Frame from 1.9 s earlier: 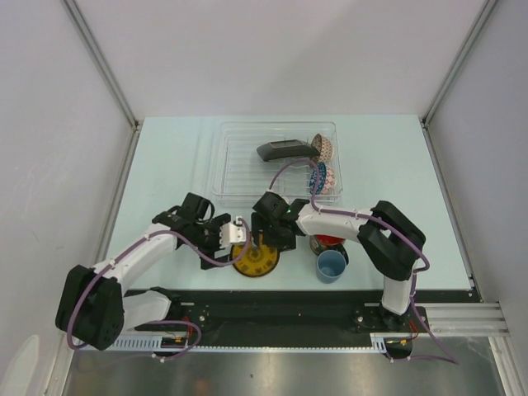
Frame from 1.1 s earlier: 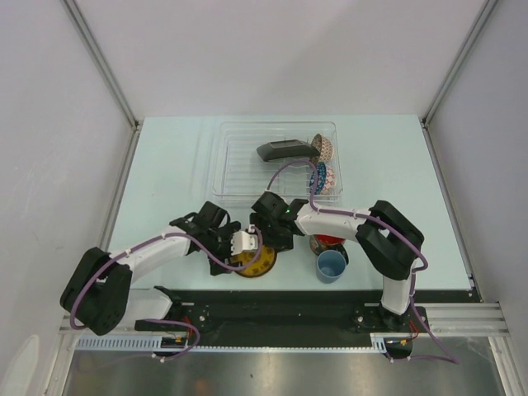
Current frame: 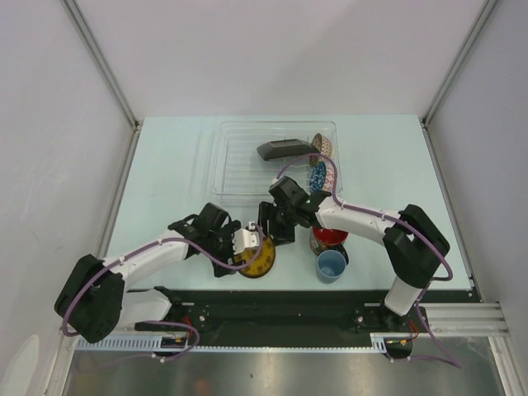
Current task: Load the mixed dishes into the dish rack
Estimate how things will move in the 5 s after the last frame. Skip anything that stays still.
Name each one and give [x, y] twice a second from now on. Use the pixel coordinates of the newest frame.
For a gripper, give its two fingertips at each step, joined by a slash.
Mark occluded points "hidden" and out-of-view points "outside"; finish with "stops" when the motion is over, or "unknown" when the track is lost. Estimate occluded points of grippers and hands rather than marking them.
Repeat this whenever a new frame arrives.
yellow patterned plate: [253, 255] [248, 258] [245, 253] [256, 221] [281, 166] [292, 163] hidden hidden hidden hidden hidden
robot's left gripper: [232, 246]/[235, 272] [233, 246]/[237, 273] [233, 226]/[240, 253] [183, 168]/[205, 195] [144, 170]/[175, 182] [146, 168]/[175, 177] [149, 168]/[178, 176] [151, 170]/[180, 179] stops
robot's right gripper: [253, 243]/[269, 245] [250, 242]/[255, 243] [256, 247]/[256, 247] [266, 213]/[266, 213] [290, 131]/[290, 131] [299, 153]/[299, 153] [300, 169]/[300, 169] [294, 170]/[294, 170] [297, 174]/[297, 174] [296, 179]/[297, 172] [297, 185]/[308, 157]

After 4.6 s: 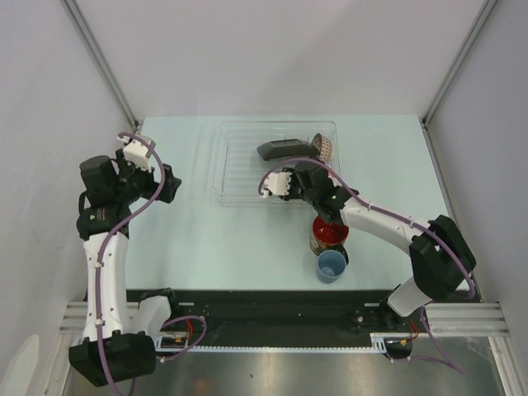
black skull mug with red interior: [329, 235] [329, 235] [329, 235] [329, 235] [329, 235] [329, 235] [329, 235] [331, 240] [339, 237] [322, 197] [273, 164]
light blue cup: [331, 266] [331, 266] [331, 266] [331, 266] [331, 266] [331, 266] [331, 266] [316, 272] [284, 289] [272, 294] [271, 293]
robot's left gripper: [151, 170]/[180, 180] [152, 170]/[181, 180] [153, 169]/[181, 180] [155, 169]/[183, 180] [153, 171]/[182, 182] [152, 171]/[181, 183] [151, 172]/[180, 183] [150, 172]/[180, 183] [150, 172]/[179, 184] [158, 172]/[186, 183] [214, 166]/[226, 183]
robot's right gripper: [297, 181]/[299, 171] [298, 189]/[317, 162] [307, 218]/[335, 203] [311, 197]/[343, 192] [297, 229]/[325, 217] [309, 242]/[333, 234] [313, 245]/[332, 239] [315, 241]/[321, 239] [323, 239]/[326, 238] [314, 206]/[317, 205] [255, 156]/[256, 156]

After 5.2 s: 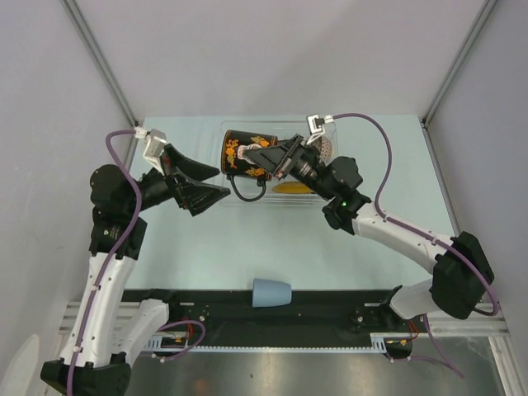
black skull mug with red interior: [249, 154] [248, 147] [235, 146] [231, 143] [227, 141] [222, 139] [219, 138] [210, 126] [226, 137] [239, 139] [245, 137]
robot's left gripper: [220, 170]/[230, 188] [225, 173]/[234, 189] [237, 175]/[244, 185] [236, 173]/[245, 180] [236, 171]/[238, 172] [234, 175]/[235, 176] [226, 171]/[228, 172] [216, 160]/[219, 160] [223, 168]/[227, 169] [229, 156]/[233, 156] [236, 151]/[240, 152]
robot's right gripper: [245, 150]/[246, 150] [248, 141]/[248, 141] [234, 139]/[234, 140] [226, 135]/[225, 136] [223, 133]/[222, 133] [221, 140]/[218, 141] [239, 148]/[230, 150] [273, 146]/[268, 147] [314, 173]/[319, 158] [310, 178]/[320, 168] [315, 167]/[327, 163]

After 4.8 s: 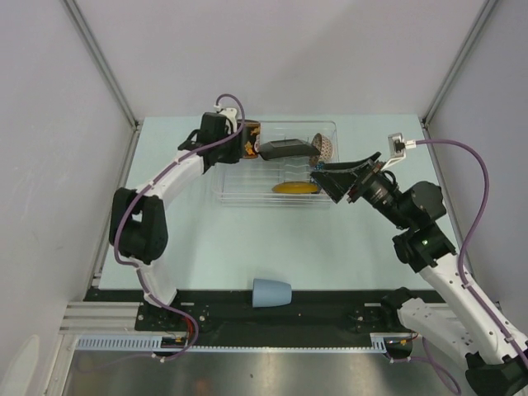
black skull mug with red interior: [245, 139] [244, 135] [242, 139] [242, 150] [244, 162] [244, 168] [244, 169] [245, 169] [245, 168] [242, 168] [238, 168]
robot's left gripper: [236, 155]/[240, 155] [236, 149]/[240, 149] [235, 153]/[239, 153] [235, 170]/[239, 170] [238, 188]/[260, 193] [235, 182]/[259, 189] [228, 160]/[253, 172] [220, 169]/[242, 187] [221, 165]/[244, 180] [211, 168]/[233, 183] [203, 165]/[228, 178]
robot's right gripper: [313, 171]/[325, 164] [314, 166]/[325, 164] [318, 163]/[328, 163] [320, 162]/[330, 162] [321, 162]/[331, 163] [318, 169]/[329, 171] [291, 199]/[310, 196] [294, 200]/[314, 197] [297, 198]/[316, 196] [298, 197]/[317, 195] [271, 239]/[294, 225]

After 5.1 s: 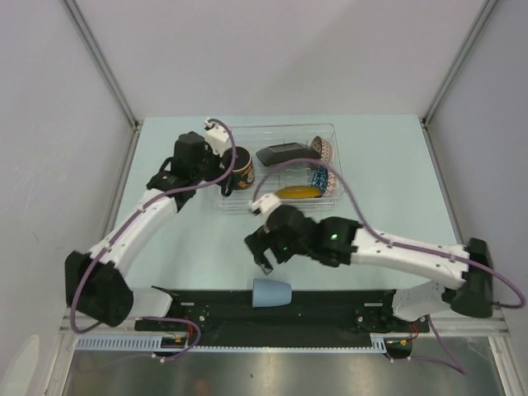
light blue cup: [271, 293] [271, 293] [276, 294] hidden hidden hidden [308, 294] [308, 294] [308, 294] [308, 294] [303, 289]
robot's left gripper: [201, 156]/[228, 169] [162, 167]/[195, 178] [161, 176]/[194, 187] [163, 175]/[196, 186] [165, 175]/[197, 186] [167, 178]/[199, 189] [170, 177]/[201, 188] [176, 188]/[205, 202] [177, 188]/[206, 202] [176, 186]/[205, 200] [182, 189]/[209, 205]
robot's right gripper: [257, 260]/[279, 238] [252, 294]/[264, 267] [258, 289]/[269, 266] [272, 297]/[283, 280] [287, 297]/[291, 293] [290, 293]/[290, 293] [274, 271]/[286, 261] [314, 308]/[343, 292] [312, 306]/[336, 297] stops

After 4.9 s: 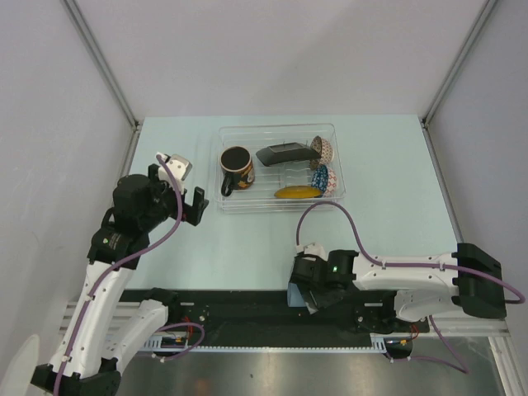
light blue cup: [307, 293] [287, 275] [256, 275] [239, 288] [233, 293] [233, 293] [233, 293] [231, 292] [227, 286] [224, 273] [221, 249]
robot's left gripper: [179, 185]/[207, 200] [202, 208]/[223, 227] [224, 226]/[237, 251] [215, 219]/[231, 244] [196, 202]/[216, 226] [185, 198]/[207, 221] [170, 193]/[196, 218] [163, 192]/[190, 218] [159, 192]/[187, 218] [156, 191]/[185, 216] [171, 169]/[202, 187]
robot's right gripper: [314, 308]/[335, 298] [310, 292]/[329, 284] [288, 280]/[314, 269] [281, 299]/[296, 271] [261, 287]/[271, 261] [249, 293]/[259, 286] [236, 291]/[251, 293] [229, 282]/[242, 287] [228, 279]/[233, 282] [228, 279]/[228, 279] [238, 227]/[238, 227]

